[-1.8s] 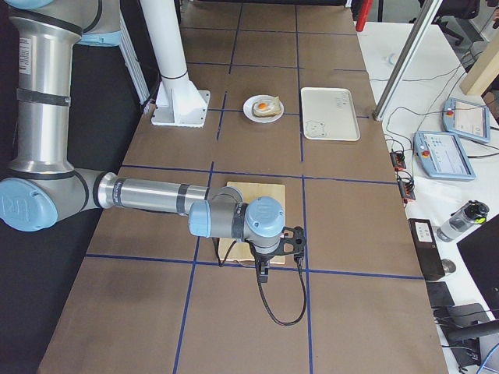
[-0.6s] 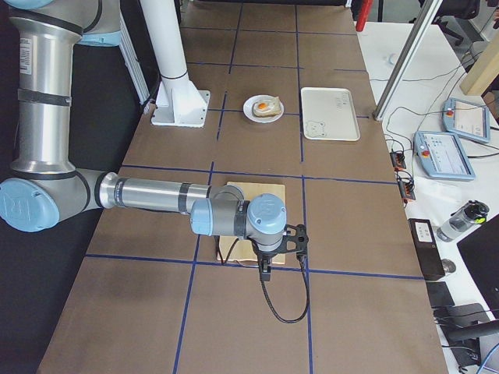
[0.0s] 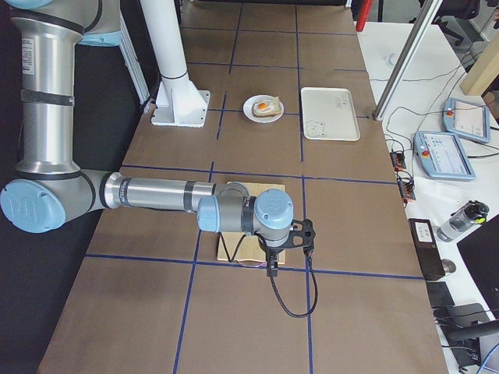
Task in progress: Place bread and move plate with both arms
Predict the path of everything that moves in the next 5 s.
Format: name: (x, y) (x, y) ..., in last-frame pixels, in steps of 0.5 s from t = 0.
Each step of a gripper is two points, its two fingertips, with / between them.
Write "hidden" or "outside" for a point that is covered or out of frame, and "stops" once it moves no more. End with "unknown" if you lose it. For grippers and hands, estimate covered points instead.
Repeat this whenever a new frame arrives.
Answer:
plain bread slice: hidden hidden (261, 221) (261, 221) (261, 221) (261, 221) (261, 221) (261, 221) (261, 221) (266, 207) (271, 191)
robot's right gripper: (272, 240)/(272, 269) (273, 234)/(272, 261) (272, 219)/(269, 243) (266, 213)/(264, 236) (262, 213)/(260, 233) (260, 219)/(258, 234) (260, 221)/(259, 233) (259, 223)/(259, 232) (259, 227)/(259, 229) (260, 224)/(260, 225) (267, 205)/(267, 206)

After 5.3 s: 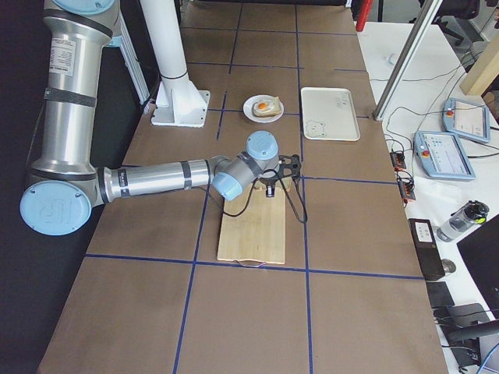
plain bread slice: (274, 182) (284, 137) (287, 107) (276, 104) (266, 102) (266, 105) (266, 105) (265, 104) hidden hidden (265, 104)
robot's left gripper: outside outside outside outside outside outside outside (279, 2)/(278, 5) (281, 21)/(282, 22) (277, 45)/(281, 44) (267, 68)/(271, 65)
robot's right gripper: (273, 187)/(273, 188) (290, 138)/(290, 139) (284, 101)/(284, 102) (270, 98)/(270, 99) (264, 106)/(264, 106) (265, 111)/(265, 113) (272, 104)/(271, 117) (280, 111)/(279, 125) (290, 124)/(292, 139) (296, 151)/(302, 169) (292, 170)/(297, 191)

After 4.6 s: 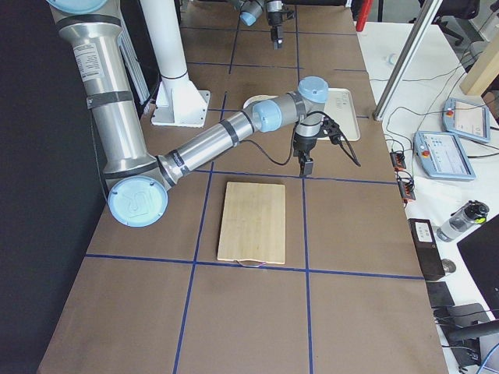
plain bread slice: (265, 104) (265, 104) (265, 104) (265, 104) (265, 104) (265, 104) (265, 104) (266, 104) (271, 102) (282, 97) (293, 91)
round white plate: (264, 109) (264, 109) (264, 109) (264, 109) (264, 109) (264, 109) (264, 109) (264, 110) (269, 107) (279, 101) (289, 95)
toast with fried egg: hidden hidden (266, 108) (266, 108) (266, 108) (266, 108) (266, 108) (267, 108) (271, 106) (282, 100) (293, 95)
robot's left gripper: (275, 50)/(279, 50) (264, 72)/(268, 69) (259, 86)/(263, 84) (258, 94)/(261, 92) (258, 97)/(261, 96) (256, 100)/(258, 99) (255, 101)/(257, 101) (256, 102)/(257, 101) (259, 97)/(259, 97) (265, 90)/(266, 90) (278, 86)/(278, 85)
robot's right gripper: (296, 157)/(302, 176) (291, 171)/(296, 192) (291, 180)/(297, 202) (283, 195)/(290, 218) (282, 197)/(288, 220) stops

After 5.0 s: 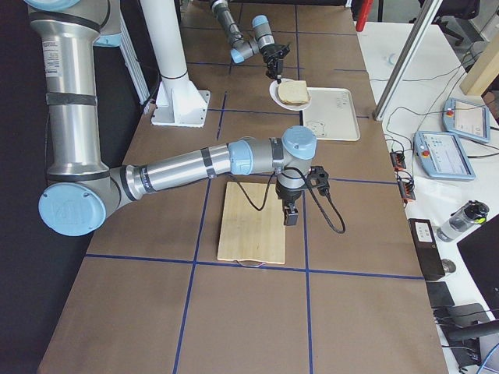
plain bread slice: (293, 91) (318, 98) (335, 102) stops
round white plate: (290, 94) (315, 100) (332, 105) stops
toast with fried egg: (293, 94) (318, 101) (335, 105) stops
robot's left gripper: (279, 86)/(279, 85) (303, 94)/(303, 93) (318, 101)/(318, 100) (319, 100)/(321, 99) (309, 84)/(318, 81) (305, 48)/(311, 51) (298, 19)/(299, 27) (298, 6)/(296, 16) outside/(291, 6) outside/(279, 2) outside/(277, 2)
robot's right gripper: (281, 200)/(287, 223) (282, 200)/(287, 223) (283, 198)/(289, 222) (284, 198)/(290, 221) (284, 198)/(290, 222) (284, 198)/(290, 222) (284, 199)/(290, 223) (284, 199)/(290, 223) (284, 200)/(289, 224) (282, 205)/(286, 230) (279, 221)/(282, 248)

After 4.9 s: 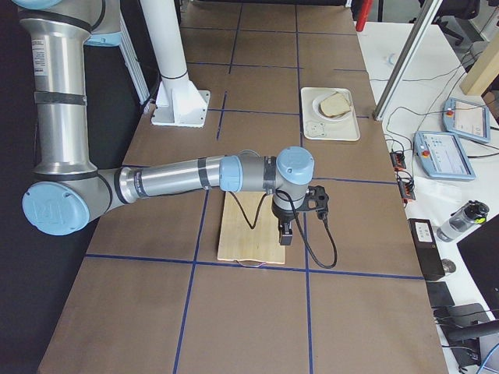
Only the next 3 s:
robot's right gripper: (280, 215)/(283, 241) (269, 247)/(271, 277) (263, 260)/(263, 290) (268, 256)/(266, 286) (266, 252)/(264, 282) stops

